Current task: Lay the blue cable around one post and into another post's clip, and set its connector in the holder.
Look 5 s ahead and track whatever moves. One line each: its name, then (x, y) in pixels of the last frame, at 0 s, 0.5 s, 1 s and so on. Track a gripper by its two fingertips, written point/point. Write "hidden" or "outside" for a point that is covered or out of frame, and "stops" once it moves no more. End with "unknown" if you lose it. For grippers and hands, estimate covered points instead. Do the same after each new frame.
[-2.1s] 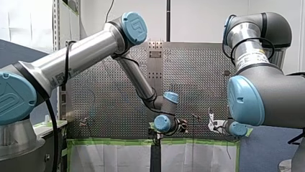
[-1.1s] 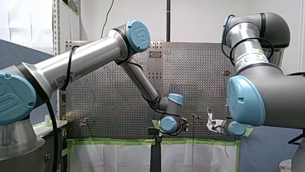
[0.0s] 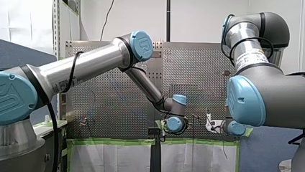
blue cable: (132, 105) (132, 105) (133, 104) (134, 102) (135, 100) stops
left gripper: (185, 118)/(185, 126) (184, 117)/(184, 125) (184, 117)/(183, 125) (184, 117)/(183, 125) (183, 117)/(183, 125) (183, 118)/(183, 126) (182, 117)/(181, 124) (179, 115)/(179, 122) (179, 113)/(178, 121) (179, 113)/(179, 120) (181, 112)/(180, 119)
right gripper: (220, 122)/(220, 124) (221, 121)/(221, 124) (223, 120)/(223, 122) (226, 117)/(226, 120) (228, 116)/(228, 118) (230, 115)/(230, 118) (230, 117)/(230, 120) (230, 118)/(230, 120) (231, 115)/(231, 117) (231, 112)/(231, 115) (231, 112)/(231, 114)

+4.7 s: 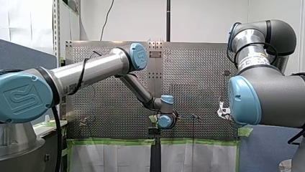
left gripper: (179, 113)/(179, 120) (182, 111)/(182, 119) (185, 109)/(184, 118) (182, 115)/(180, 124) (182, 118)/(180, 127) (184, 118)/(182, 126) (184, 116)/(182, 124) (184, 114)/(183, 122) (184, 112)/(183, 121) (182, 109)/(181, 117) (169, 100)/(168, 108)
right gripper: (232, 111)/(232, 114) (231, 112)/(231, 114) (231, 113)/(231, 115) (230, 113)/(230, 115) (230, 113)/(230, 115) (230, 113)/(230, 115) (230, 113)/(230, 115) (231, 113)/(231, 115) (230, 108)/(230, 110) (229, 101)/(229, 103) (229, 100)/(229, 103)

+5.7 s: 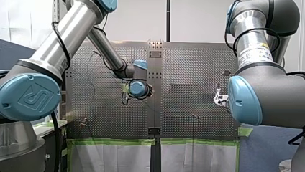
left gripper: (152, 87)/(151, 95) (143, 85)/(142, 93) (129, 79)/(128, 87) (117, 77)/(116, 85) (111, 73)/(110, 80) (105, 69)/(104, 75) (94, 69)/(93, 75) (83, 69)/(82, 75) (82, 68)/(81, 74) (89, 67)/(88, 72) (92, 69)/(91, 73)

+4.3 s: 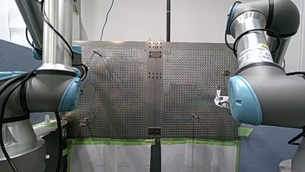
blue cable: (137, 98) (137, 98) (137, 98) (137, 98) (139, 93) (142, 86) (143, 86) (143, 87) stops
left gripper: (87, 67)/(86, 72) (91, 67)/(91, 71) (92, 71)/(91, 75) (92, 72)/(91, 76) (93, 72)/(93, 75) (95, 74)/(95, 77) (96, 75)/(96, 77) stops
right gripper: (229, 100)/(229, 103) (229, 100)/(229, 103) (229, 100)/(229, 103) (229, 100)/(229, 102) (229, 94)/(229, 96) (228, 85)/(228, 87) (229, 78)/(229, 81) (232, 73)/(232, 76) stops

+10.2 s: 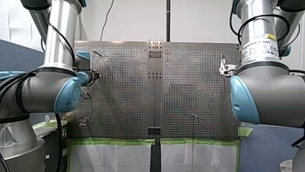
left gripper: (101, 75)/(101, 77) (101, 74)/(101, 78) (100, 71)/(99, 78) (99, 71)/(98, 78) (97, 71)/(97, 79) (96, 69)/(95, 77) (94, 66)/(93, 74) (93, 60)/(92, 67) (93, 55)/(92, 63) (94, 46)/(91, 54) (96, 37)/(93, 46)

